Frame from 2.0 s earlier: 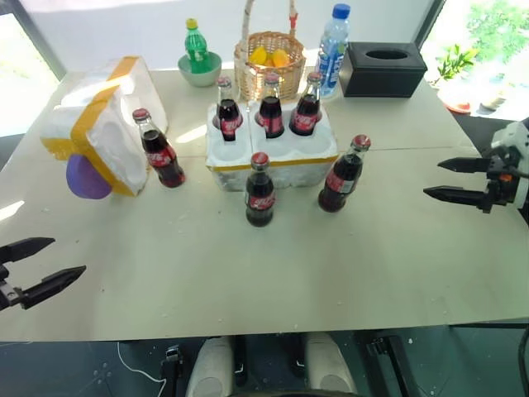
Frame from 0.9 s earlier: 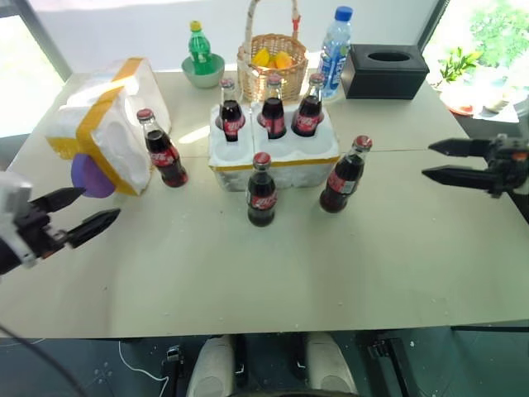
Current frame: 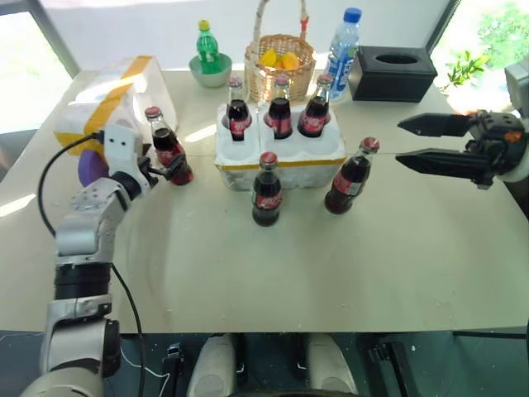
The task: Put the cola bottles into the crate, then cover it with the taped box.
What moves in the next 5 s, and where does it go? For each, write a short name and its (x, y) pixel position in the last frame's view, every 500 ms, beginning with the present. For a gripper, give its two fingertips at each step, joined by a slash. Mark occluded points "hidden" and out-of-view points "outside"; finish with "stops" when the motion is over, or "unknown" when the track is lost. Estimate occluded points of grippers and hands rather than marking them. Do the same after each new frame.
glass cola bottle: (170, 150) (167, 154) (186, 125) (268, 96) (278, 125) (286, 135) stops
glass cola bottle: (267, 193) (267, 193) (270, 192) (267, 193) (267, 193) (270, 192) (275, 192) (275, 192) (253, 163) (236, 116) (243, 130)
glass cola bottle: (350, 179) (350, 179) (355, 179) (350, 179) (350, 179) (354, 179) (359, 180) stops
white foam box with yellow tape: (117, 123) (118, 119) (125, 117) (117, 117) (117, 117) (122, 116) (130, 115) (130, 115) (131, 113) (130, 112) (127, 114)
left gripper: (152, 145)/(184, 156) (157, 146)/(187, 156) (194, 121)/(214, 137) (273, 92)/(290, 108) (276, 110)/(291, 136) (252, 130)/(263, 163) (254, 172)/(260, 207) (285, 177)/(297, 204) (274, 151)/(278, 171) (250, 107)/(261, 121) (236, 91)/(250, 115)
right gripper: (397, 125)/(395, 157) (388, 122)/(384, 155) (397, 131)/(388, 162) (411, 133)/(397, 162) (418, 138)/(401, 167) (419, 138)/(401, 167) (414, 138)/(397, 166) (415, 140)/(398, 167) (422, 132)/(403, 156) (419, 127)/(400, 152) (421, 142)/(400, 166)

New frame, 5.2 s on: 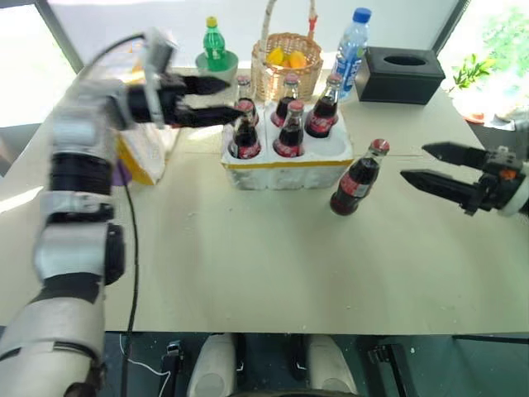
glass cola bottle: (288, 135) (287, 135) (284, 134) (279, 134) (279, 134) (278, 134) (276, 134) (276, 134) (279, 134) (285, 134) hidden
glass cola bottle: (246, 136) (240, 136) (238, 136) (234, 136) (233, 136) (231, 136) (229, 136) (231, 136) (233, 136) (239, 136) hidden
glass cola bottle: (357, 180) (358, 175) (360, 169) (369, 131) (342, 133) (319, 134) (315, 132) (317, 133) (320, 134) (326, 135) hidden
white foam box with yellow tape: (126, 115) (122, 116) (119, 117) (114, 119) (113, 119) (111, 120) (110, 121) (113, 118) (129, 79) (207, 0) (254, 69)
left gripper: (231, 84)/(246, 113) (216, 104)/(225, 135) (219, 126)/(228, 161) (222, 144)/(231, 180) (205, 141)/(219, 176) (165, 143)/(179, 169) (96, 162)/(103, 167) (112, 168)/(118, 172) (102, 114)/(107, 118) (107, 0)/(114, 0) (165, 59)/(170, 62)
right gripper: (422, 147)/(400, 172) (400, 165)/(378, 185) (372, 163)/(352, 178) (350, 135)/(332, 145) (332, 130)/(315, 140) (339, 117)/(319, 130) (388, 95)/(361, 121) (363, 108)/(341, 137) (376, 118)/(353, 146) (398, 129)/(374, 154) (408, 134)/(382, 156)

